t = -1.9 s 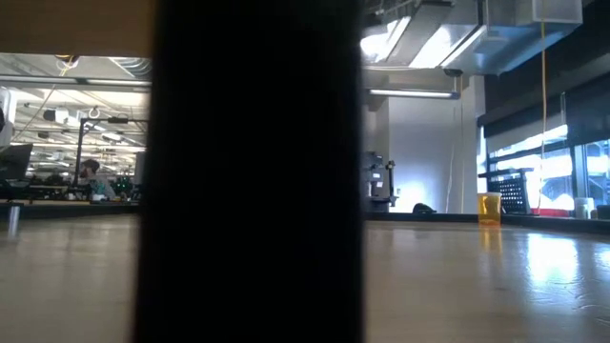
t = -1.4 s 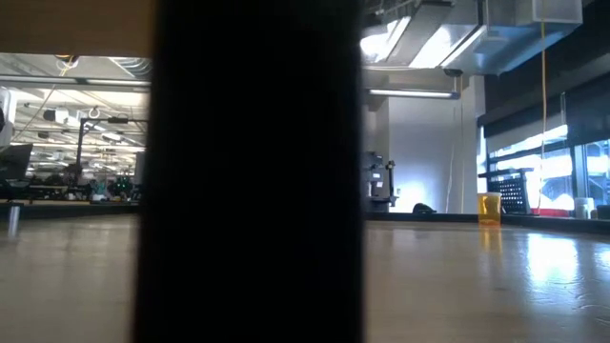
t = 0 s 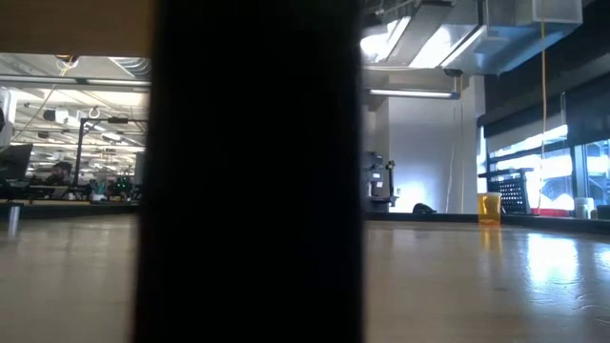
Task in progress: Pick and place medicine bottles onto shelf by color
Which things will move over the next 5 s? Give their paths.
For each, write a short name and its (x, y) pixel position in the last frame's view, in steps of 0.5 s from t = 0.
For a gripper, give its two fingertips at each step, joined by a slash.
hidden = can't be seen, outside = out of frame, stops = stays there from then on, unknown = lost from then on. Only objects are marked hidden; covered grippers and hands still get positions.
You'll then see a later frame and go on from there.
wooden shelf with black frame: (234, 152) (237, 152) (241, 152) (242, 152) (242, 152) (242, 152) (242, 152) (242, 152) (245, 152) (251, 152) (271, 150)

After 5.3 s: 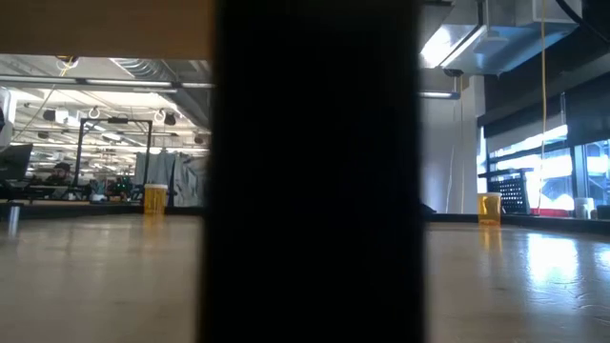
wooden shelf with black frame: (283, 149) (287, 149) (288, 148) (302, 141) (318, 132) stops

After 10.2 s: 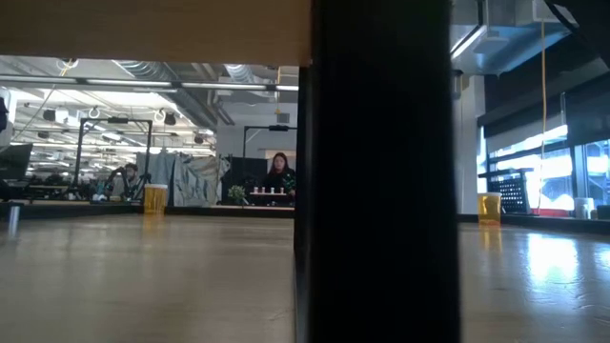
pink medicine bottle: hidden hidden hidden hidden hidden hidden hidden hidden (241, 213) (219, 221) (215, 222)

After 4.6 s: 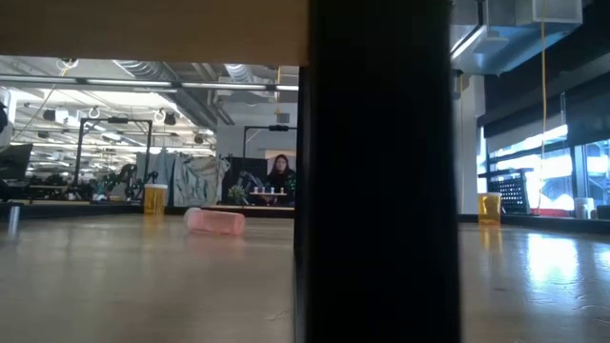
black robot gripper: outside outside (197, 81)/(201, 82) (199, 102)/(202, 103) (198, 128)/(202, 129) (193, 141)/(198, 141) (192, 141)/(196, 142) (186, 155)/(198, 158) (179, 179)/(203, 186) (174, 204)/(207, 212) (174, 227)/(209, 227)

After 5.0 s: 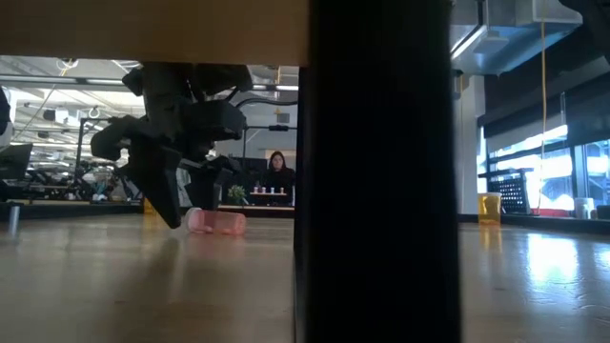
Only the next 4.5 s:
pink medicine bottle: (215, 222) (215, 222) (215, 222) (209, 217) (176, 197) (147, 150) (120, 102) (127, 82) (142, 72) (182, 64)
black robot gripper: (174, 227)/(209, 227) (176, 228)/(210, 228) (188, 229)/(206, 228) (182, 223)/(198, 222) (151, 198)/(168, 199) (126, 147)/(140, 149) (99, 95)/(113, 101) (104, 75)/(119, 80) (120, 63)/(135, 68) outside

